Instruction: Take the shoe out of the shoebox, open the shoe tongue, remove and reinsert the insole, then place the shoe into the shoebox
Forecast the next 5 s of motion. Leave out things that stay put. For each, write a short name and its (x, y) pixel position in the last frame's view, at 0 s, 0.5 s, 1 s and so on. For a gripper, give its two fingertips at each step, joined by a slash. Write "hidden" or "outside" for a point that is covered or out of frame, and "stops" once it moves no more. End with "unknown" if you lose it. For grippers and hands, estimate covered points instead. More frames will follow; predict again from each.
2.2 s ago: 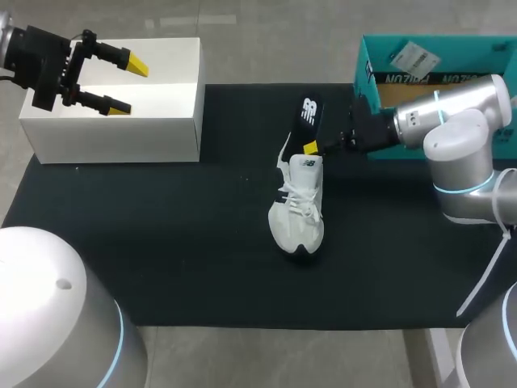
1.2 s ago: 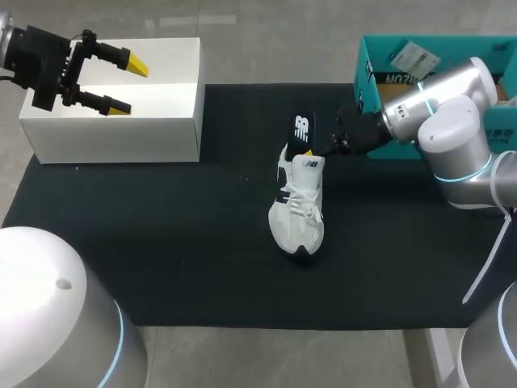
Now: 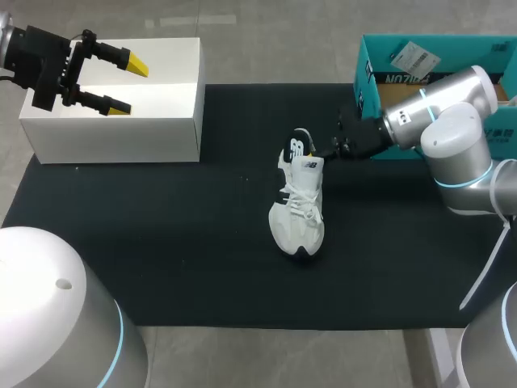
black insole with white logo: (297, 187) (297, 190) (296, 195) (297, 196) (297, 197) (297, 197) (297, 197) (297, 197) (297, 197) (297, 197) hidden
robot's right gripper: (302, 168)/(302, 169) (301, 153)/(306, 155) (298, 163)/(299, 163) (298, 165)/(301, 166) (302, 155)/(305, 156) (300, 161)/(301, 162) (296, 157)/(303, 158) (291, 148)/(310, 150) (304, 144)/(315, 145) (307, 140)/(307, 140) (304, 156)/(305, 156)

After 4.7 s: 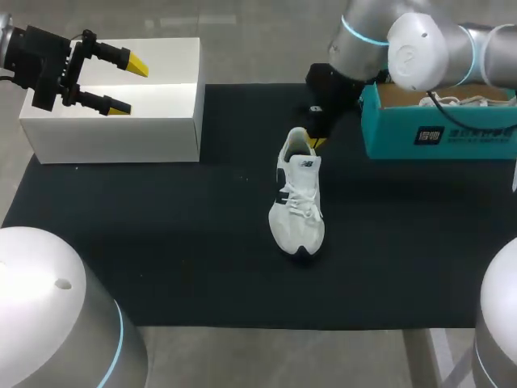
robot's right gripper: (311, 148)/(311, 148) (302, 156)/(302, 156) (297, 171)/(297, 171) (298, 163)/(298, 163) (304, 162)/(304, 162) (296, 163)/(296, 163) (300, 169)/(300, 169) (297, 172)/(297, 172) (295, 163)/(295, 163) (303, 170)/(303, 170) (298, 169)/(299, 169)

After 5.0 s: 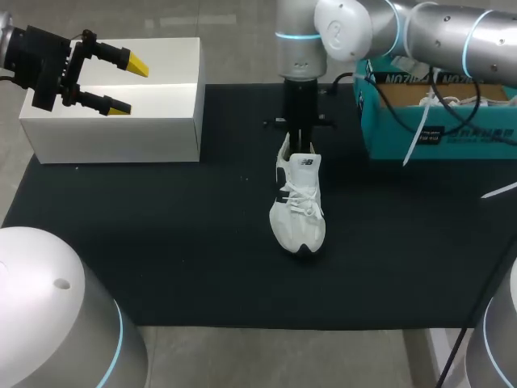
robot's right gripper: (298, 169)/(299, 169) (283, 169)/(312, 168) (278, 171)/(316, 169) (277, 169)/(317, 168) (285, 173)/(310, 174) (303, 173)/(303, 173) (300, 172)/(300, 172) (279, 164)/(280, 164) (290, 154)/(290, 154) (292, 145)/(292, 145) (275, 145)/(276, 144)

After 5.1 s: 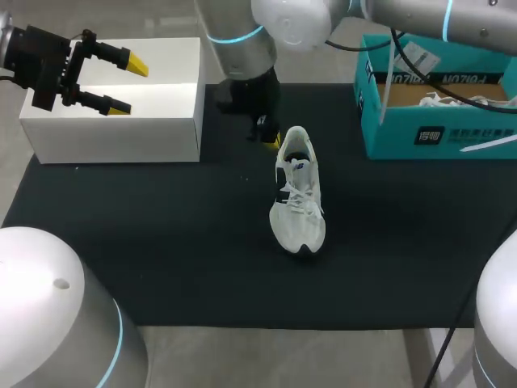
white sneaker: (298, 194) (298, 194) (298, 194) (298, 194) (298, 194) (298, 194) (292, 188) (298, 155) (303, 146) (326, 83) (339, 44)
black insole with white logo: (298, 199) (298, 199) (298, 199) (298, 199) (298, 199) (298, 199) (292, 193) (298, 161) (303, 152) (326, 89) hidden
robot's right gripper: (276, 149)/(276, 148) (281, 149)/(281, 148) (294, 135)/(294, 133) (296, 142)/(300, 120) (301, 151)/(305, 126) (302, 157)/(305, 142) (297, 144)/(299, 139) (301, 101)/(302, 96) (304, 93)/(305, 88) (325, 36)/(326, 31) outside

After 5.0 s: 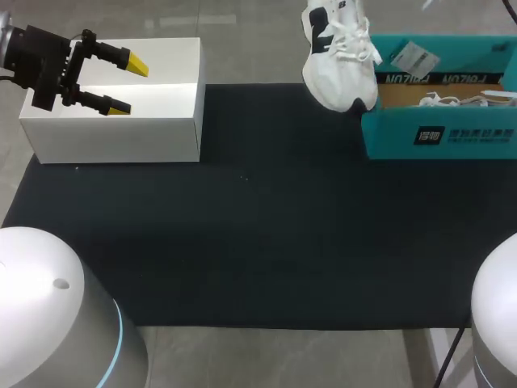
white sneaker: (339, 44) (345, 41) (421, 15) (471, 21) (483, 31) (485, 39) (474, 32) (462, 16) (455, 6) (453, 21) (454, 33)
robot's right gripper: outside outside outside outside (493, 0)/outside (503, 6)/(506, 2) (514, 4)/outside outside (515, 3)/outside (513, 16)/outside (514, 37)/outside

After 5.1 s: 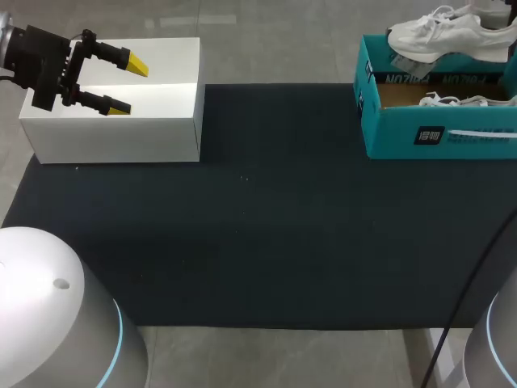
white sneaker: (455, 35) (454, 43) (454, 32) (450, 42) (448, 59) (443, 71) (441, 82) (441, 87) stops
robot's right gripper: (513, 39)/outside (509, 47)/(515, 48) (512, 38)/outside (507, 50)/(513, 51) (504, 62)/(510, 63) (497, 75)/(503, 76) (495, 85)/(501, 86) (492, 94)/(498, 95) (497, 94)/(503, 95) (491, 99)/(506, 101) (482, 80)/(515, 84)

